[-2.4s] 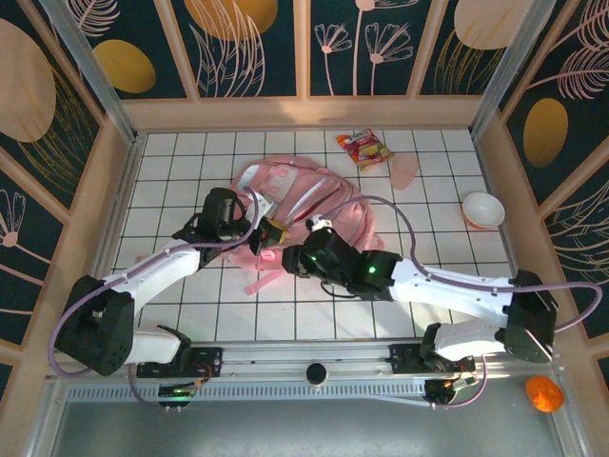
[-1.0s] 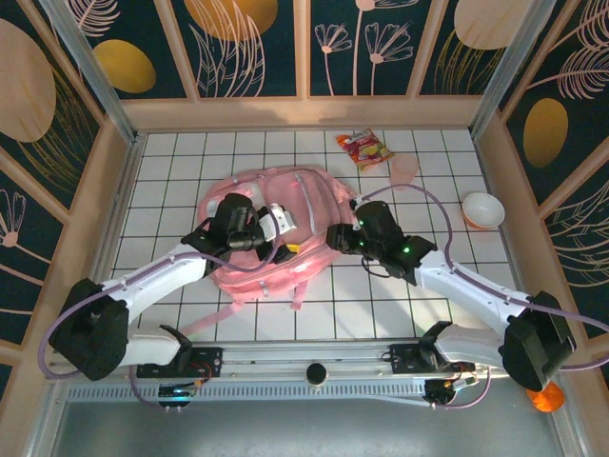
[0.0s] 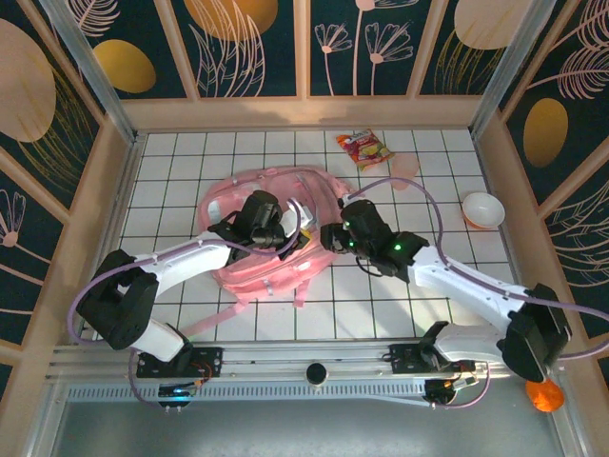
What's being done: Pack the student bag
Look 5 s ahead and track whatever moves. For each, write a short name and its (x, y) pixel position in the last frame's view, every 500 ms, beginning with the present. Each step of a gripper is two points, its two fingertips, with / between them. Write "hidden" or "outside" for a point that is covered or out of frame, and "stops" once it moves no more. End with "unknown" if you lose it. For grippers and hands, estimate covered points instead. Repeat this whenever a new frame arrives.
pink backpack: (274, 232) (271, 232) (269, 232) (265, 233) (268, 227) (275, 217) (273, 213) (267, 215) (270, 218) (277, 222) (281, 224)
robot's left gripper: (309, 237)/(310, 237) (310, 235)/(310, 235) (304, 230)/(304, 230) (297, 230)/(297, 231) (291, 233)/(291, 233) (264, 229)/(264, 230) (278, 223)/(283, 248) (282, 241)/(282, 242) (277, 244)/(277, 244) (244, 229)/(248, 244) (275, 233)/(280, 260)
robot's right gripper: (325, 232)/(338, 231) (328, 231)/(340, 229) (328, 224)/(328, 224) (329, 217)/(329, 217) (322, 222)/(322, 222) (294, 249)/(294, 249) (291, 253)/(291, 253) (294, 252)/(294, 252) (325, 234)/(325, 234) (298, 251)/(298, 251) (295, 255)/(295, 255)

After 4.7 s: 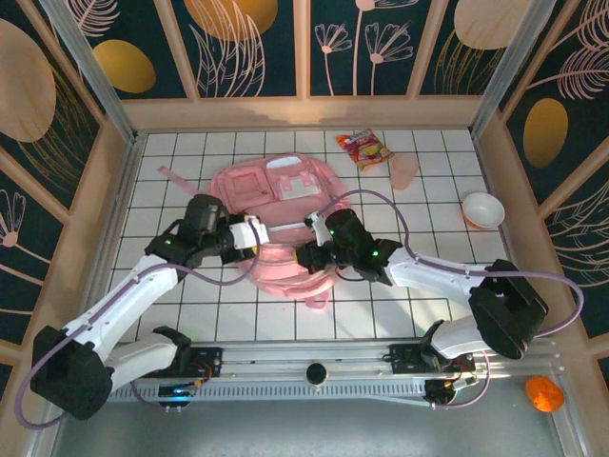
pink backpack: (281, 224) (281, 224) (292, 219) (292, 219) (292, 219) (294, 227) (290, 228) (290, 228) (285, 226) stops
robot's left gripper: (253, 225)/(259, 246) (281, 229)/(285, 246) (268, 231)/(269, 232) (298, 223)/(304, 248) (317, 229)/(322, 245) (297, 242)/(297, 242) (295, 227)/(300, 252) (319, 240)/(320, 242) (307, 248)/(307, 249) (277, 203)/(292, 238) (163, 211)/(201, 209)
robot's right gripper: (295, 255)/(295, 255) (295, 256)/(295, 256) (344, 235)/(344, 235) (333, 243)/(333, 243) (334, 242)/(334, 242) (351, 234)/(351, 234) (335, 243)/(335, 243) (338, 241)/(338, 241) (332, 234)/(332, 234) (357, 196)/(381, 200) (406, 219)/(437, 223)

